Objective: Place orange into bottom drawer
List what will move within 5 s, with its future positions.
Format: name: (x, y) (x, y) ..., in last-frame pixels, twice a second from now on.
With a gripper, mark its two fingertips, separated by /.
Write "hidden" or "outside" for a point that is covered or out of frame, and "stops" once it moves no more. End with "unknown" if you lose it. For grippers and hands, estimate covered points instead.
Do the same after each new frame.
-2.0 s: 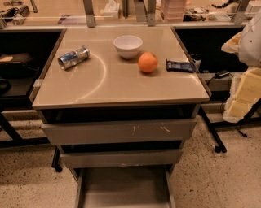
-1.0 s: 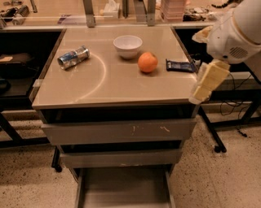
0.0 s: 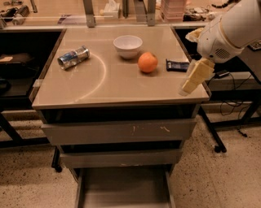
robot gripper: (183, 93)/(187, 37) (175, 87)/(184, 36) (166, 82)/(176, 37) (160, 80)/(166, 47) (158, 82)/(164, 51) (158, 84)/(164, 53) (155, 82)/(162, 50) (150, 78)/(156, 46) (145, 75)/(151, 42) (144, 75)/(151, 47) (144, 71)/(149, 53)

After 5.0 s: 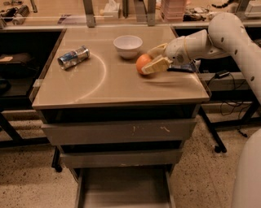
orange: (146, 64) (145, 65) (145, 65) (144, 66) (152, 71) (165, 80) (182, 103) (190, 131) (189, 136) (174, 156) (156, 174)
robot gripper: (144, 71)/(149, 53) (144, 69)/(148, 54) (144, 69)/(148, 54) (143, 70)/(146, 54) (151, 77)/(155, 58) (165, 87)/(169, 65) (181, 112)/(187, 88) (188, 140)/(195, 115) (187, 145)/(193, 120) (172, 164)/(179, 141) (154, 181)/(160, 160)

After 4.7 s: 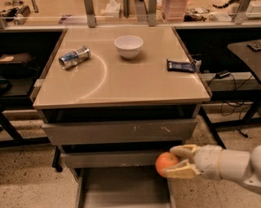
orange: (168, 165) (151, 179) (149, 186) (155, 191) (155, 192) (146, 189) (143, 187) (143, 185) (148, 181) (153, 166) (155, 165)
robot gripper: (164, 172)/(172, 150) (148, 185)/(154, 165) (146, 192)/(153, 173) (152, 196)/(159, 178) (152, 197)/(158, 180) (143, 195)/(149, 179) (138, 192)/(145, 178) (138, 189)/(143, 178) (142, 184)/(144, 182) (140, 187)/(141, 184) (139, 188)/(140, 185)

